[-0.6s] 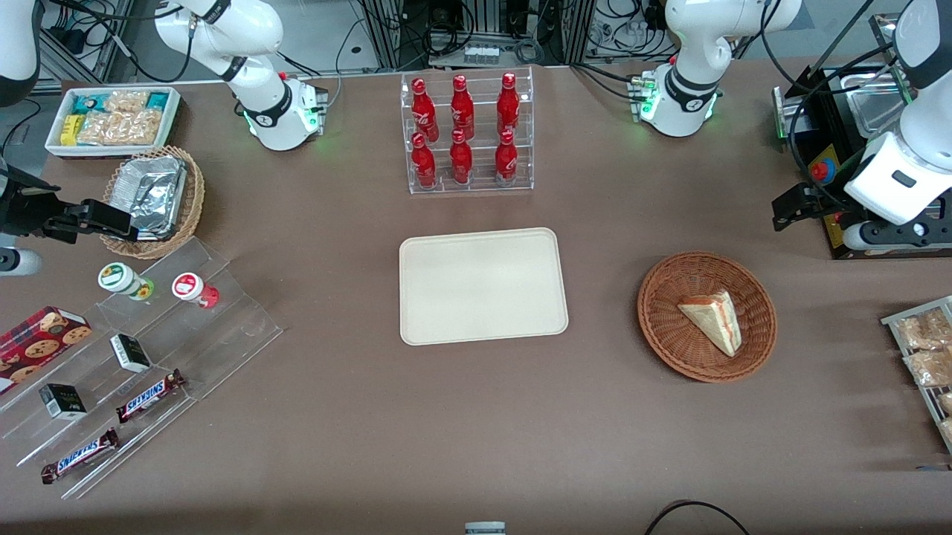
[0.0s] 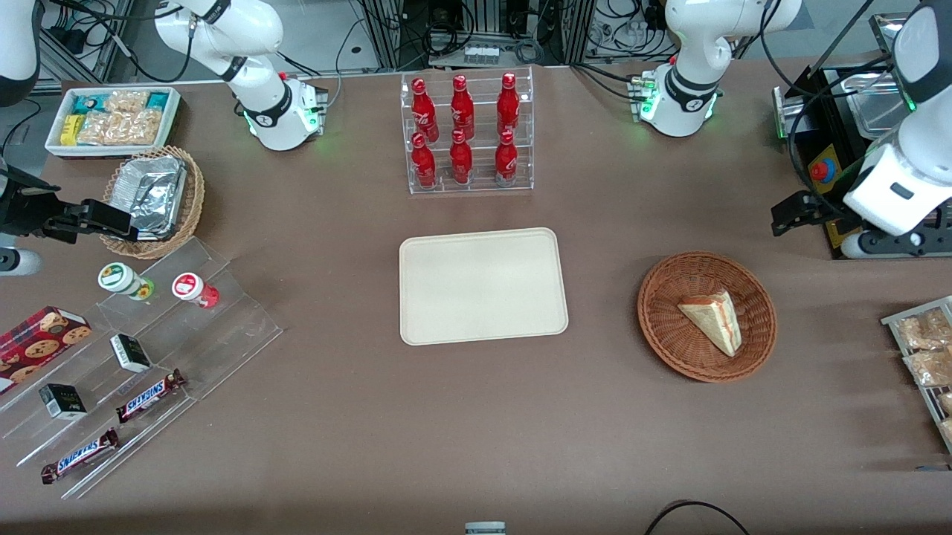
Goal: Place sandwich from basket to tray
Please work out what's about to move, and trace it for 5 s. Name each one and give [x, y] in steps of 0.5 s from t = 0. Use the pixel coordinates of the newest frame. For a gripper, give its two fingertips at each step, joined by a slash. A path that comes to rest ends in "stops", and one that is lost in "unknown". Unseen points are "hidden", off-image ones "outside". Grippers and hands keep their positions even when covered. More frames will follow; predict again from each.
triangular sandwich: [714, 320] [714, 320] [714, 320] [714, 320] [714, 320] [714, 324] [715, 323] [655, 318] [574, 312] [513, 308] [485, 301]
gripper: [776, 232]/[835, 230] [750, 278]/[800, 271] [728, 307]/[766, 288] [710, 319]/[743, 298] [702, 317]/[734, 297] [708, 318]/[721, 310] [717, 314]/[724, 310] [670, 308]/[678, 306] [560, 288]/[568, 287] [507, 288]/[514, 288] [483, 287]/[489, 287]

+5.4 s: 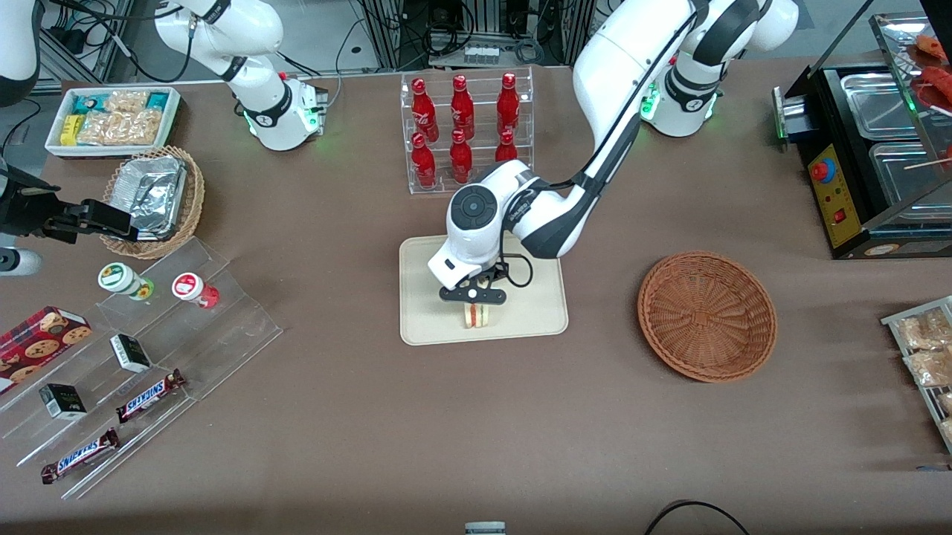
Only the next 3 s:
gripper: [473, 282]/[480, 282] [472, 279]/[478, 279] [460, 277]/[489, 277] [482, 288]/[527, 282] [573, 302]/[621, 286] [677, 275]/[732, 263] [749, 239]/[807, 234]

